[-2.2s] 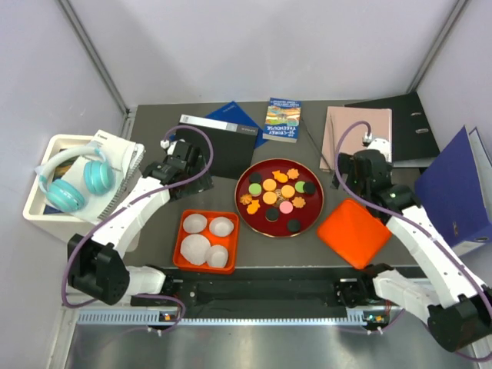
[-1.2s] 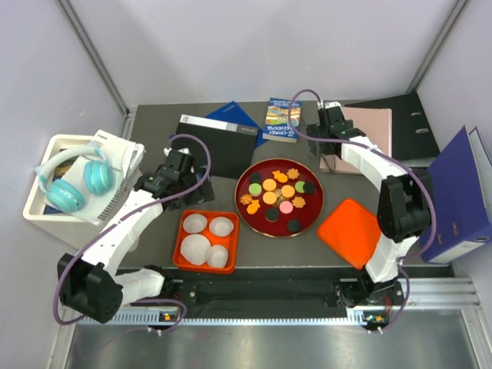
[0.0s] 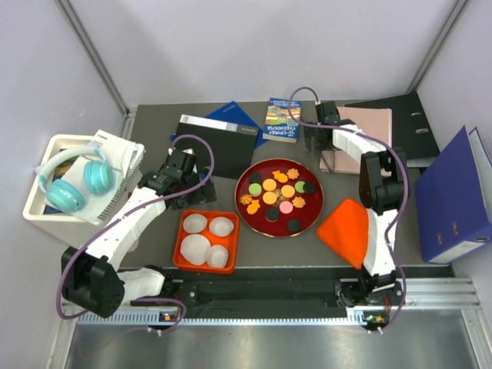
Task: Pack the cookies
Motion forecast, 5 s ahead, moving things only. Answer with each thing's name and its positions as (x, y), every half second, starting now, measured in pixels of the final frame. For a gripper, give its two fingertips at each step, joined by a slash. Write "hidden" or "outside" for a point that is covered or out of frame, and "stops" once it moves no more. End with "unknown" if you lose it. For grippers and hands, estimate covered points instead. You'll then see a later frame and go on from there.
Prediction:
metal tongs: (324, 144) (326, 143) (330, 124) (331, 130) (335, 148) (340, 160) (342, 172) (343, 176) (342, 176) (339, 175) (338, 177)
robot's left gripper: (189, 205)/(215, 199) (189, 206)/(215, 200) (189, 206)/(215, 200) (192, 207)/(217, 201) (195, 211)/(220, 205) (196, 213)/(221, 207) stops
robot's right gripper: (311, 151)/(334, 150) (323, 150)/(329, 150) (323, 135)/(331, 136) (319, 130)/(330, 131) (325, 164)/(335, 165) (338, 176)/(350, 177) (333, 180)/(356, 181) (338, 181)/(350, 182) (330, 181)/(348, 184) (328, 180)/(348, 184) (335, 183)/(344, 184)

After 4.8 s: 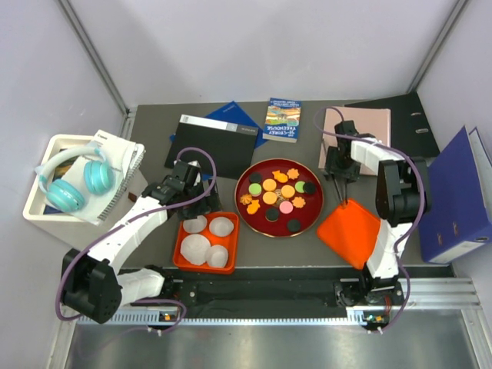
metal tongs: (339, 175) (336, 180) (333, 186) (330, 191) (325, 203) (315, 203) (317, 207) (318, 206) (316, 206) (289, 213) (264, 226)
black sandwich cookie: (309, 188) (309, 188) (309, 188) (309, 188) (309, 188) hidden (309, 188) (309, 188) (304, 188) (265, 195) (234, 211)
robot's left gripper: (198, 216)/(222, 210) (197, 215)/(222, 209) (197, 215)/(221, 209) (192, 213)/(218, 207) (186, 205)/(212, 198) (187, 207)/(213, 200) (187, 207)/(213, 200) (187, 207)/(213, 201) (185, 206)/(211, 200) (169, 199)/(195, 188) (156, 208)/(179, 191)
robot's right gripper: (330, 180)/(346, 183) (340, 183)/(350, 185) (321, 168)/(333, 168) (321, 199)/(334, 198) (318, 213)/(334, 211) (308, 214)/(324, 213) (311, 216)/(327, 217) (311, 214)/(324, 215) (314, 214)/(323, 214) (290, 207)/(298, 205) (264, 236)/(271, 231)

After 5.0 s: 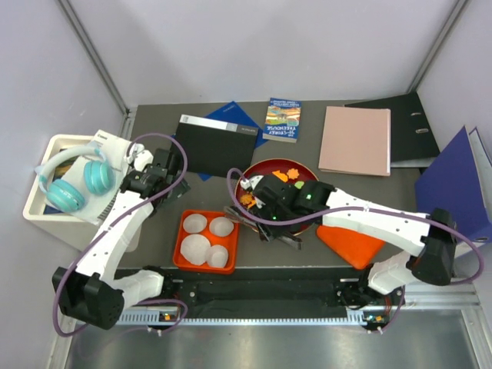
metal tongs: (262, 228) (252, 230) (248, 231) (245, 231) (245, 227) (285, 223) (292, 225) (293, 229) (293, 231) (290, 224) (256, 221)
black sandwich cookie: (232, 213) (222, 220) (219, 223) (217, 224) (221, 229) stops
black sandwich cookie: hidden hidden hidden hidden hidden (272, 214) (272, 214) (272, 214) (272, 214) (268, 204) (228, 204)
robot's right gripper: (263, 237)/(269, 232) (252, 239)/(258, 233) (250, 241)/(257, 235) (244, 239)/(252, 232) (244, 237)/(253, 230) (282, 222)/(293, 217) (288, 237)/(300, 231) (288, 239)/(299, 234) (291, 242)/(302, 237) (288, 233)/(297, 229) (258, 231)/(265, 226)

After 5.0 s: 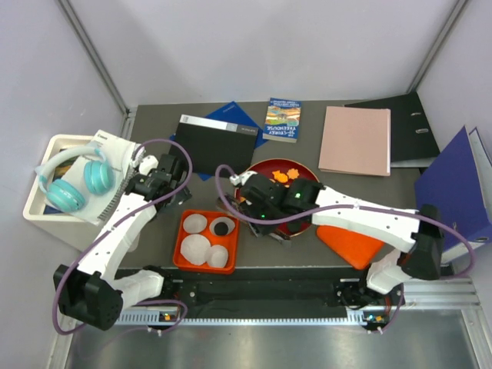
metal tongs: (253, 221) (236, 226) (228, 227) (236, 220) (254, 213) (300, 207) (309, 216) (313, 224) (305, 226) (278, 233) (250, 240)
black sandwich cookie: (224, 204) (208, 215) (198, 222) (199, 224) stops
orange flower-shaped cookie: hidden hidden hidden hidden hidden hidden hidden hidden (287, 206) (253, 218) (219, 230)
robot's left gripper: (155, 214)/(179, 199) (146, 218)/(169, 201) (145, 218)/(169, 201) (145, 218)/(169, 201) (146, 218)/(169, 201) (153, 218)/(178, 203) (155, 220)/(180, 205) stops
robot's right gripper: (254, 232)/(261, 226) (233, 237)/(239, 231) (224, 239)/(231, 233) (218, 238)/(227, 229) (252, 219)/(263, 211) (297, 221)/(308, 217) (306, 226)/(319, 222) (311, 233)/(321, 230) (311, 227)/(319, 225) (286, 235)/(293, 231) (253, 252)/(259, 247)

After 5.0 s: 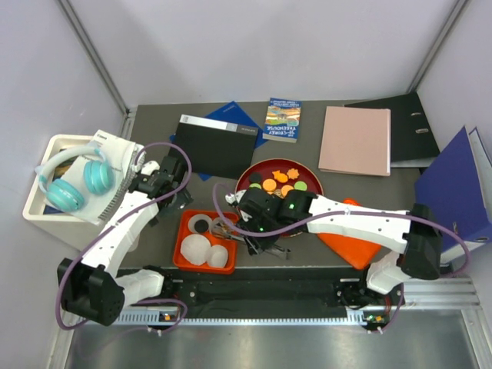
metal tongs: (250, 240) (229, 241) (225, 244) (257, 219) (287, 206) (301, 207) (301, 207) (301, 208) (303, 208) (287, 214) (262, 240)
orange flower-shaped cookie: (218, 230) (196, 236) (195, 253) (196, 260) stops
round orange cookie: (288, 191) (288, 191) (288, 191) hidden hidden hidden hidden (286, 190) (285, 189) (261, 197) (230, 231)
robot's right gripper: (251, 252)/(257, 247) (229, 253)/(235, 247) (226, 256)/(234, 247) (243, 239)/(254, 230) (286, 219)/(298, 214) (298, 216)/(311, 213) (297, 216)/(309, 213) (298, 219)/(308, 216) (303, 216)/(312, 214) (282, 223)/(289, 219) (261, 250)/(267, 244)

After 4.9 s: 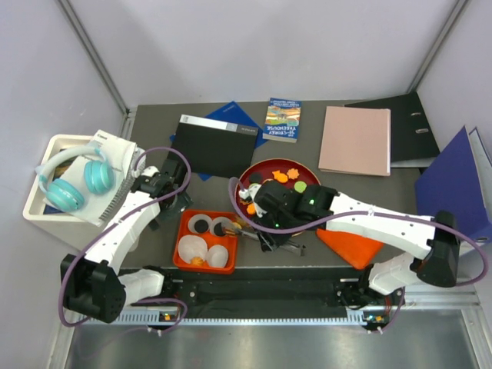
metal tongs: (264, 238) (251, 247) (249, 249) (245, 250) (242, 248) (245, 241) (255, 225) (282, 201) (294, 191) (305, 191) (308, 195)
round orange cookie: (233, 228) (218, 243) (218, 248) (215, 249) (216, 251) (220, 253) stops
robot's right gripper: (264, 248)/(270, 242) (254, 258)/(260, 251) (253, 262)/(258, 255) (247, 260)/(252, 253) (246, 261)/(252, 253) (245, 259)/(254, 249) (251, 236)/(258, 229) (281, 211)/(287, 207) (289, 200)/(296, 197) (298, 197)/(310, 194) (304, 204)/(317, 202)

